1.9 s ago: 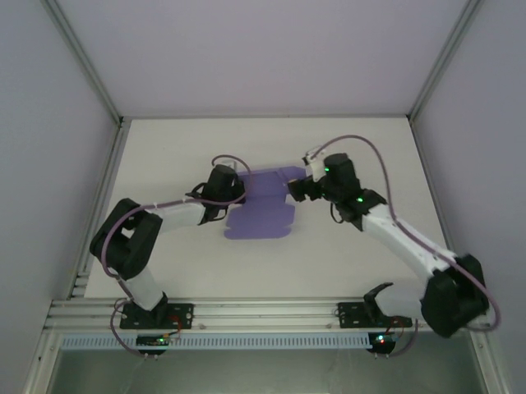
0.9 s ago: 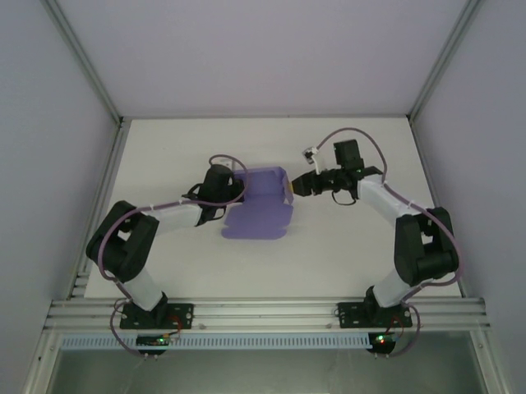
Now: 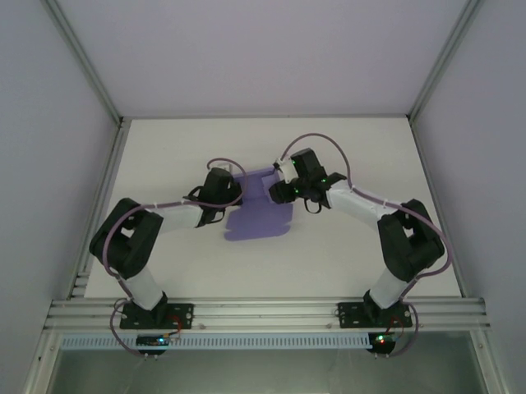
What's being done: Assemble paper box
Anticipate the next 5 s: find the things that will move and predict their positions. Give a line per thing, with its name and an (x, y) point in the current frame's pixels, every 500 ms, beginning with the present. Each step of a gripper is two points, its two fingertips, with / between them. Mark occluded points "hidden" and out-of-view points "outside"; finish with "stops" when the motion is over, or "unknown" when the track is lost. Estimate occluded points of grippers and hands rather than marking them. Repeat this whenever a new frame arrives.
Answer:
purple paper box: (257, 204) (265, 200) (268, 200) (270, 199) (272, 200) (262, 214) (252, 228) (257, 223) (262, 219) (263, 220) (261, 215)
robot's left gripper: (239, 187)/(240, 187) (241, 188)/(242, 188) (247, 188)/(248, 188) (250, 187)/(251, 187) (248, 187)/(249, 187) (259, 172)/(259, 173) (263, 206)/(263, 207) (269, 204)/(269, 205) (272, 196)/(272, 205) (276, 173)/(279, 203) (181, 146)/(212, 151)
robot's right gripper: (270, 189)/(280, 183) (281, 178)/(282, 178) (288, 175)/(289, 175) (287, 176)/(290, 176) (273, 176)/(296, 169) (327, 161)/(356, 165) (341, 184)/(368, 193) (347, 182)/(372, 192) (343, 184)/(366, 194) (341, 185)/(364, 193) (282, 195)/(302, 183)

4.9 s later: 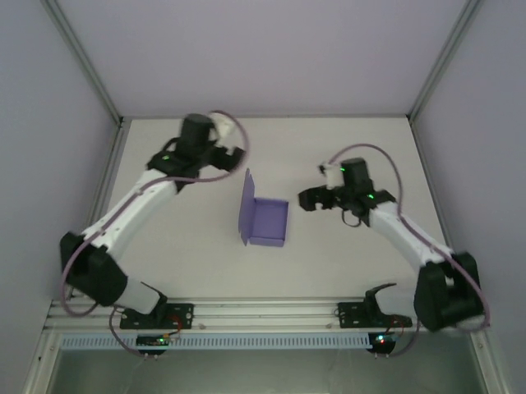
purple paper box: (261, 216) (262, 211) (262, 206) (262, 202) (262, 202) (262, 203) (263, 204) (261, 194) (259, 179) (258, 167) (257, 172)
robot's left gripper: (210, 132)/(238, 148) (160, 194)/(188, 185) (162, 190)/(190, 181) (175, 182)/(203, 177) (204, 173)/(227, 184) (224, 176)/(237, 193) (233, 185)/(238, 194) (236, 189)/(236, 189) (233, 152)/(233, 152) (237, 152)/(238, 152) (238, 159)/(239, 159)
robot's right gripper: (300, 194)/(323, 187) (262, 202)/(272, 189) (274, 199)/(277, 197) (278, 214)/(289, 213) (279, 192)/(302, 175) (278, 181)/(285, 162) (282, 181)/(285, 173) (284, 179)/(284, 179) (279, 148)/(280, 147) (276, 147)/(277, 147) (275, 154)/(275, 154)

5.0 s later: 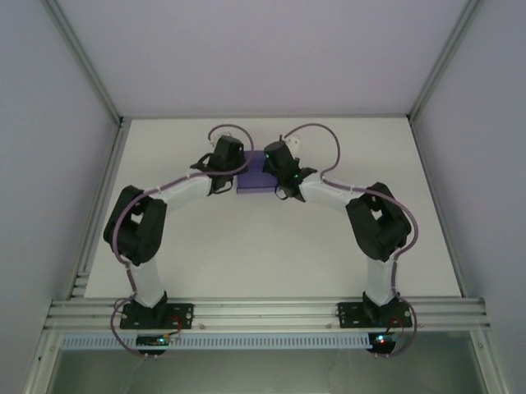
purple paper box: (257, 172) (259, 178) (257, 179) (249, 178) (250, 180) (253, 183) (254, 186) (254, 187) (258, 185) (274, 184) (282, 187)
robot's left gripper: (238, 160)/(238, 160) (238, 191)/(244, 191) (220, 175)/(249, 173) (214, 156)/(237, 150) (233, 171)/(244, 166) (237, 175)/(245, 172) (240, 177)/(244, 175) (237, 180)/(239, 178) (232, 180)/(241, 174) (252, 161)/(270, 187) (267, 181)/(272, 212)
robot's right gripper: (275, 154)/(275, 154) (276, 170)/(277, 170) (273, 174)/(273, 174) (270, 174)/(270, 174) (266, 187)/(275, 183) (259, 207)/(283, 192) (279, 179)/(302, 183) (265, 174)/(281, 183) (266, 172)/(271, 176) (293, 176)/(298, 183) (303, 184)/(308, 193)

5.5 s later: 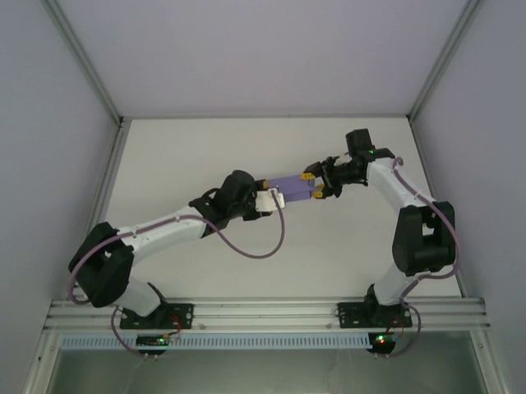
purple paper box: (290, 189) (285, 192) (278, 200) (270, 210) (270, 210) (270, 209) (268, 209) (266, 209) (260, 213) (257, 216) (256, 216)
robot's left gripper: (269, 185)/(272, 201) (261, 188)/(264, 201) (254, 205)/(256, 215) (253, 210)/(255, 219) (253, 209)/(255, 218) (252, 208)/(255, 217) (252, 208)/(255, 217) (252, 198)/(259, 217) (232, 175)/(252, 196) (225, 206)/(237, 212) (228, 210)/(230, 211)
robot's right gripper: (300, 177)/(306, 188) (325, 157)/(342, 178) (311, 172)/(333, 156) (293, 189)/(298, 180) (293, 188)/(293, 188) (289, 187)/(289, 187) (286, 187)/(286, 187) (285, 189)/(286, 189) (279, 195)/(279, 195) (277, 198)/(278, 198) (277, 199)/(277, 199)

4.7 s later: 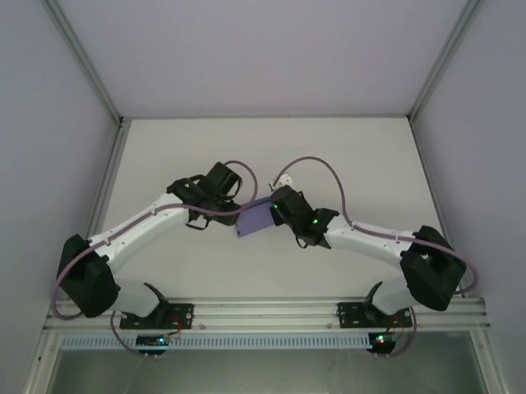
robot's left gripper: (223, 207)/(234, 212) (231, 210)/(231, 210) (234, 209)/(234, 209) (235, 211)/(235, 211) (237, 210)/(237, 210) (240, 210)/(240, 210) (240, 210)/(242, 210) (239, 211)/(243, 212) (229, 209)/(248, 212) (228, 210)/(243, 210) (239, 214)/(243, 213)
robot's right gripper: (277, 198)/(278, 198) (277, 199)/(277, 199) (279, 203)/(279, 203) (280, 207)/(280, 206) (275, 212)/(288, 207) (277, 196)/(293, 192) (277, 199)/(293, 195) (281, 195)/(296, 193) (281, 195)/(294, 194) (281, 198)/(293, 198) (285, 200)/(289, 201)

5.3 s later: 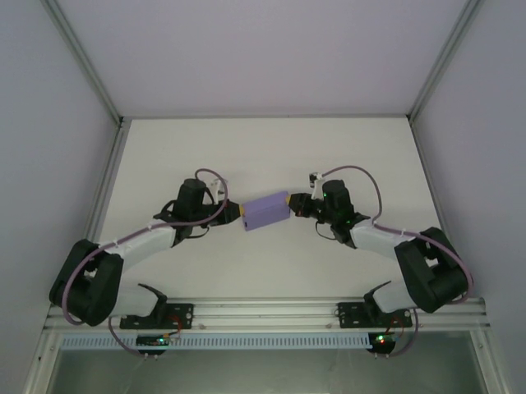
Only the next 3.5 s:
purple paper box: (265, 211) (265, 212) (265, 213) (268, 207) (272, 198) (275, 190) stops
robot's left gripper: (243, 211)/(243, 211) (226, 194)/(248, 192) (179, 181)/(206, 174) (168, 195)/(196, 186) (168, 195)/(195, 186) (162, 190)/(190, 181) (142, 206)/(172, 200) (139, 193)/(169, 188)
robot's right gripper: (288, 199)/(289, 199) (281, 191)/(294, 190) (257, 219)/(256, 188) (261, 213)/(257, 202) (264, 185)/(262, 172) (269, 212)/(270, 183) (339, 192)/(368, 186) (342, 191)/(368, 190)

